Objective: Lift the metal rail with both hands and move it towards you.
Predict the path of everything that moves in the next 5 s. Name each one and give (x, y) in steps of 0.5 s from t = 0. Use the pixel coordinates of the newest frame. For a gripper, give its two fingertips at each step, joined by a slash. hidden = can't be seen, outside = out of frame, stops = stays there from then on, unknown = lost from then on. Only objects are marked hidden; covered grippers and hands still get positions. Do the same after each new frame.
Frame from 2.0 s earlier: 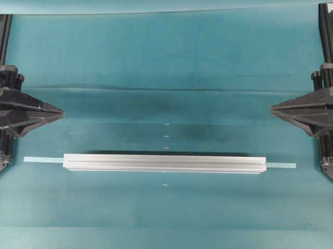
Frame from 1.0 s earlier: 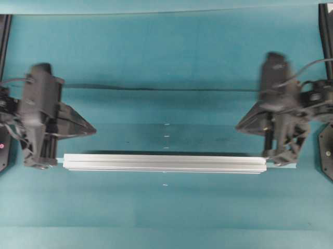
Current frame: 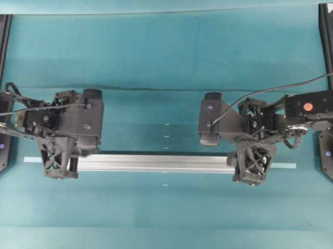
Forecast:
silver metal rail: (164, 163) (164, 163) (164, 163) (164, 163) (165, 163) (165, 162) (165, 161) (165, 161) (166, 156) (168, 144) (169, 132)
robot's left gripper: (111, 140)/(109, 155) (101, 132)/(99, 169) (102, 137)/(103, 172) (105, 143)/(106, 177) (108, 147)/(108, 180) (109, 148)/(110, 180) (111, 157)/(111, 171) (112, 157)/(112, 170) (110, 151)/(110, 164) (106, 140)/(107, 155) (96, 124)/(97, 141)
robot's right gripper: (227, 167)/(229, 143) (230, 178)/(231, 143) (233, 182)/(233, 148) (229, 183)/(230, 151) (227, 184)/(228, 153) (228, 184)/(230, 153) (228, 173)/(229, 160) (228, 173)/(229, 160) (236, 165)/(237, 152) (247, 155)/(248, 140) (258, 147)/(260, 130)

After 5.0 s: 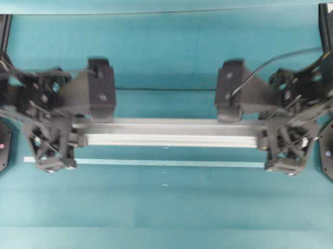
silver metal rail: (169, 133) (171, 121) (171, 121) (170, 132) (168, 141) (167, 146) (167, 149) (166, 151) stops
robot's left gripper: (96, 124)/(97, 142) (83, 109)/(84, 129) (83, 109)/(85, 129) (92, 120)/(94, 136) (99, 132)/(100, 146) (103, 139)/(104, 152) (106, 141)/(107, 154) (106, 143)/(107, 155) (106, 144)/(107, 157) stops
robot's right gripper: (258, 147)/(259, 130) (270, 142)/(272, 122) (270, 142)/(272, 123) (251, 148)/(254, 133) (240, 155)/(242, 141) (232, 158)/(234, 145) (230, 161)/(232, 148) (229, 162)/(231, 149) stops

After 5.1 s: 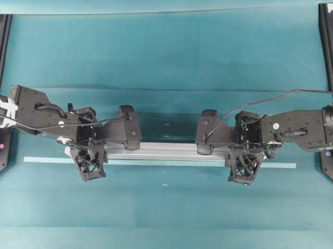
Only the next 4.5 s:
robot's left gripper: (108, 145)/(110, 158) (110, 146)/(111, 158) (111, 146)/(112, 159) (113, 147)/(114, 159) (108, 146)/(109, 158) (108, 136)/(109, 164) (110, 132)/(110, 164) (111, 122)/(109, 157) (107, 111)/(103, 150) unknown
robot's right gripper: (228, 162)/(230, 150) (228, 162)/(230, 150) (228, 162)/(230, 150) (225, 168)/(230, 143) (223, 171)/(228, 147) (220, 173)/(227, 148) (217, 172)/(224, 144) (209, 159)/(217, 127) (228, 142)/(233, 105) unknown

